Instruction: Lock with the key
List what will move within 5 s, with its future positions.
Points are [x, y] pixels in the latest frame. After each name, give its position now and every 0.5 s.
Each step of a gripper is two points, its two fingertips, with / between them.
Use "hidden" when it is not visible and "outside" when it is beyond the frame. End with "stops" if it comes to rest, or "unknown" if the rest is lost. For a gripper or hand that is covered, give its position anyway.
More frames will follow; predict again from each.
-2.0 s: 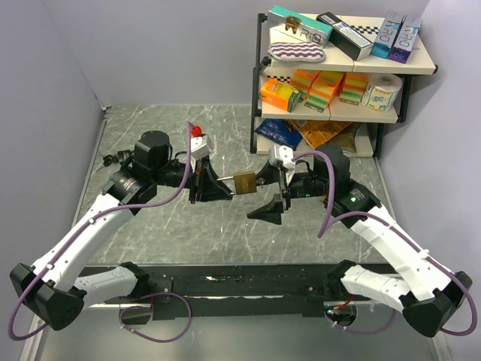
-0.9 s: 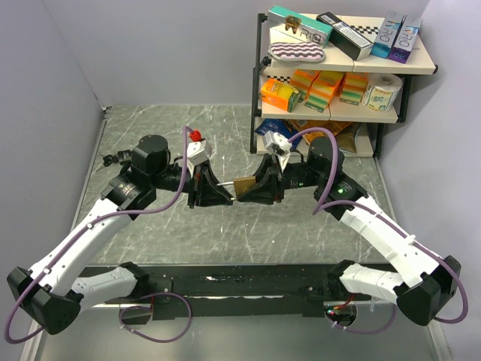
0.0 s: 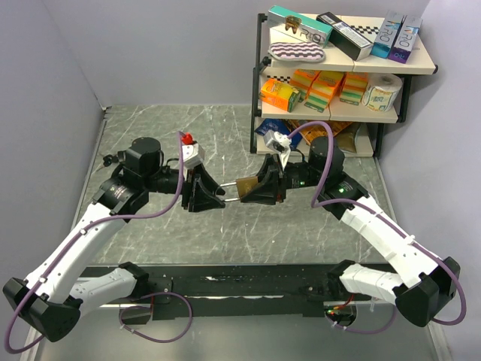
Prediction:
large brass padlock: [241, 189] [241, 190] [244, 190] [246, 192] [249, 195] [248, 197] [241, 198] [240, 200] [241, 201] [237, 200] [237, 196]
small silver key: hidden hidden hidden hidden hidden hidden [259, 196] [259, 198] [262, 201] [284, 191] hidden
robot's left gripper: [225, 193]/[225, 204] [229, 202]/[229, 203] [234, 204]/[234, 205] [239, 209]/[239, 209] [243, 210]/[243, 211] [241, 211]/[241, 212] [231, 207]/[231, 208] [230, 210]/[230, 211] [230, 211]/[230, 211] [227, 209]/[227, 209] [228, 206]/[228, 206]
robot's right gripper: [241, 198]/[240, 193] [240, 199]/[240, 193] [241, 199]/[240, 194] [240, 206]/[239, 201] [239, 207]/[238, 202] [241, 209]/[239, 204] [254, 207]/[253, 189] [257, 202]/[257, 196] [261, 204]/[261, 204] [286, 192]/[286, 192] [305, 196]/[305, 196]

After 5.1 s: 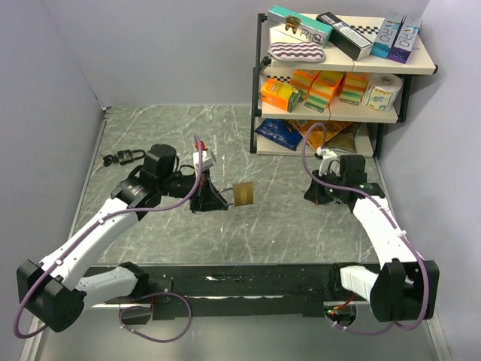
large brass padlock: [238, 195] [238, 195] [238, 196] [238, 198] [240, 207] [242, 211] [244, 211] hidden [277, 205] stops
robot's left gripper: [228, 205]/[228, 206] [230, 204]/[230, 205] [229, 207]/[229, 208] [228, 209]/[228, 209] [229, 217]/[229, 217] [233, 222]/[234, 222] [235, 222]/[235, 222] [230, 210]/[236, 213] [192, 163]/[207, 164] [188, 160]/[204, 163] [188, 160]/[204, 163]
robot's right gripper: [306, 196]/[306, 196] [302, 197]/[302, 197] [297, 200]/[299, 201] [292, 199]/[306, 203] [275, 191]/[291, 170] [248, 226]/[249, 195] [242, 223]/[243, 195] [245, 221]/[247, 198] [269, 212]/[283, 201] [268, 203]/[285, 200] [269, 203]/[287, 203]

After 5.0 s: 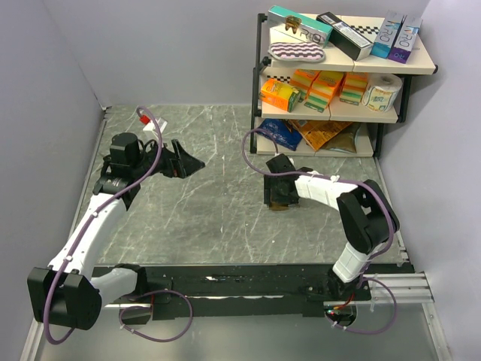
black padlock: hidden hidden hidden [131, 156] [131, 156] [131, 156] [141, 176] [148, 189] [150, 192] stops
bunch of black-headed keys: [108, 160] [108, 160] hidden [108, 160] [108, 160] [108, 160] [125, 188] [137, 205] [140, 208] stops
robot's left gripper: [188, 161]/[204, 163] [187, 164]/[203, 167] [171, 152]/[191, 157] [130, 147]/[145, 153] [119, 146]/[134, 158] [124, 151]/[137, 162] [129, 175]/[141, 178] [143, 195]/[156, 192] [144, 196]/[160, 194] stops
robot's right gripper: [269, 202]/[287, 202] [266, 200]/[287, 200] [262, 187]/[286, 186] [250, 181]/[268, 166] [249, 193]/[262, 176] [249, 195]/[263, 179] [251, 194]/[264, 178] [250, 195]/[264, 179] [251, 194]/[264, 178] stops

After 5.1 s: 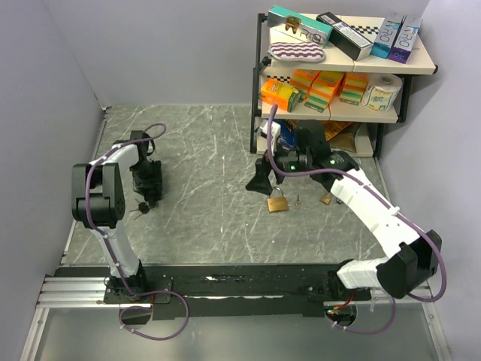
black padlock: [151, 193] [168, 159] [177, 154] [182, 148] [183, 147] [188, 149] [207, 160] [230, 182] [236, 195] [239, 203] [238, 201]
bunch of black-headed keys: [142, 208] [176, 179] [188, 176] [194, 168] [196, 168] [199, 171] [222, 179] [257, 198] [263, 207] [266, 213] [265, 210]
robot's left gripper: [148, 196]/[161, 193] [167, 165]/[177, 157] [180, 162]/[185, 150] [188, 155]/[192, 144] [189, 152]/[192, 141] [189, 155]/[192, 143] [172, 158]/[180, 140] [181, 157]/[193, 170] [216, 189]/[217, 208] [212, 179]/[218, 205] [215, 185]/[216, 209]
robot's right gripper: [246, 187]/[256, 169] [238, 172]/[250, 150] [203, 165]/[222, 151] [182, 156]/[203, 145] [181, 153]/[198, 146] [181, 154]/[190, 151] [207, 165]/[214, 162] [236, 188]/[237, 184] [244, 201]/[242, 196] [245, 206]/[244, 202] [245, 202]/[243, 203]

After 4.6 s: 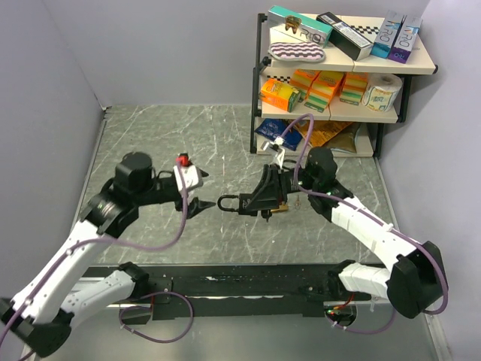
black padlock: [239, 204] [238, 201] [238, 201] [239, 202] [239, 203] [238, 210] [237, 214] [242, 208] [245, 216] [246, 216] [246, 211]
robot's left gripper: [209, 175]/[216, 203] [218, 186]/[218, 209] [228, 192]/[227, 208] [233, 205]/[233, 209] [233, 198]/[232, 203] [231, 207]/[231, 208] [228, 211]/[228, 212] [234, 213]/[234, 214] [236, 217]/[236, 218] stops
robot's right gripper: [246, 207]/[244, 204] [245, 202]/[243, 203] [245, 201]/[243, 203] [245, 204]/[244, 207] [245, 204]/[244, 207] [245, 200]/[244, 207] [262, 198]/[264, 177] [259, 231]/[254, 203] [256, 236]/[250, 210] [253, 230]/[248, 213] [252, 227]/[249, 217]

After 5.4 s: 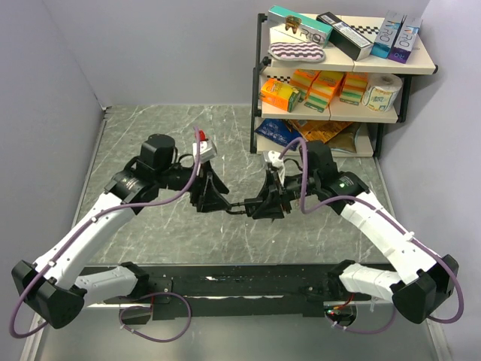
black padlock: [245, 208] [243, 205] [244, 204] [245, 202] [245, 197] [246, 195] [247, 195] [247, 195] [247, 196] [249, 198] [250, 200]
robot's left gripper: [229, 192]/[232, 207] [228, 202]/[230, 212] [233, 212]/[233, 213] [235, 214]/[235, 215] [234, 207]/[234, 208] [236, 205]/[236, 205] [237, 206]/[237, 207] [238, 207]/[238, 208] [241, 206]/[241, 207] [245, 210]/[245, 211] [247, 212]/[247, 213]
robot's right gripper: [251, 216]/[250, 207] [249, 214]/[247, 206] [248, 212]/[246, 204] [250, 214]/[248, 206] [255, 218]/[248, 197] [250, 212]/[246, 200] [248, 212]/[244, 202] [247, 211]/[244, 203] [246, 211]/[244, 204] [248, 215]/[245, 208] [248, 217]/[245, 210]

